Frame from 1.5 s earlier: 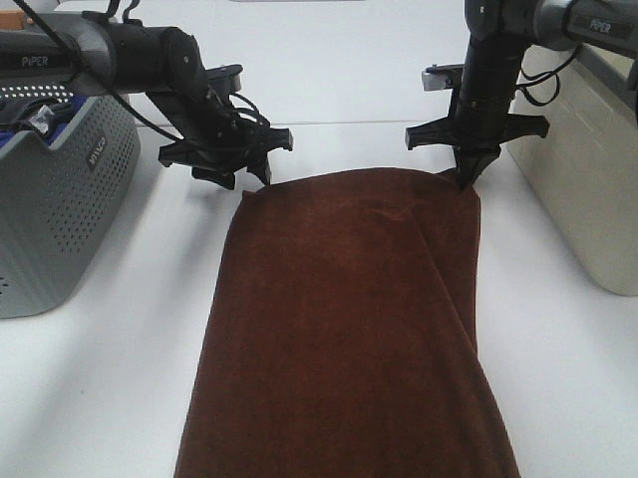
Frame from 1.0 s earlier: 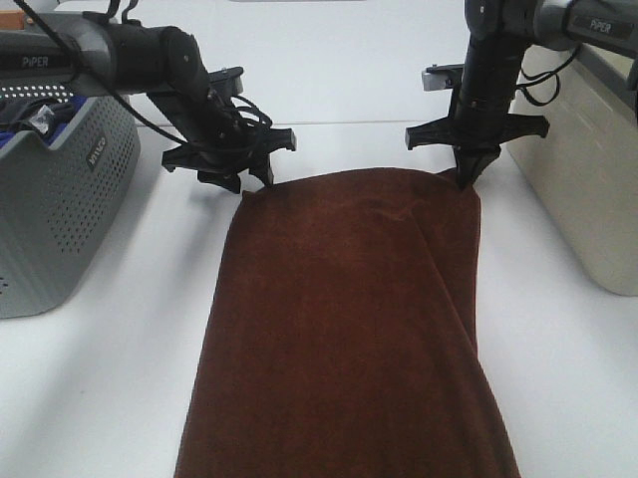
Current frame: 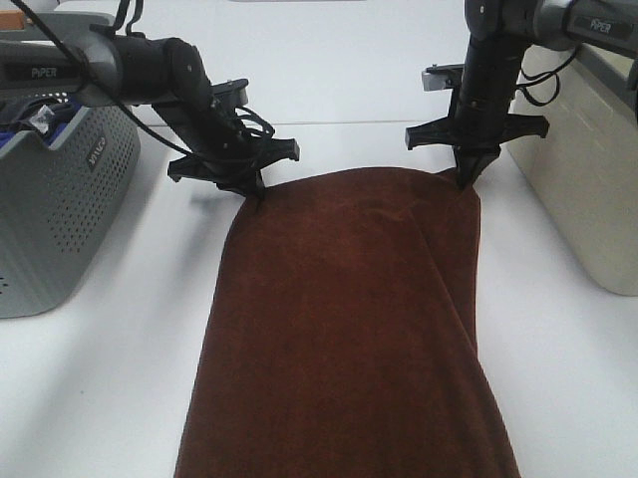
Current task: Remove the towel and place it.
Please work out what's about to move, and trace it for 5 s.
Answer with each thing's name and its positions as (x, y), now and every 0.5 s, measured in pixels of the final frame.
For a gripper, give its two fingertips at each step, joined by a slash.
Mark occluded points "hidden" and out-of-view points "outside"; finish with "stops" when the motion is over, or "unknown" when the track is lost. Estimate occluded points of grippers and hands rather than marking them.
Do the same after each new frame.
brown towel: (347, 341) (330, 327) (313, 313) (313, 304) (317, 298) (322, 282) (327, 264) (327, 271) (328, 278) stops
left gripper: (256, 199)/(263, 197) (253, 153)/(261, 151) (251, 106)/(259, 104) (264, 102)/(273, 98) (246, 102)/(255, 98) (237, 97)/(246, 93) (230, 93)/(239, 89) (226, 92)/(247, 83) (222, 92)/(254, 77) (231, 16)/(264, 7) outside
right gripper: (461, 188)/(468, 187) (447, 149)/(454, 149) (433, 111)/(439, 110) (423, 101)/(430, 101) (417, 105)/(424, 106) (417, 90)/(424, 91) (417, 72)/(425, 73) (414, 84)/(434, 81) (411, 97)/(443, 89) (409, 44)/(449, 38) outside

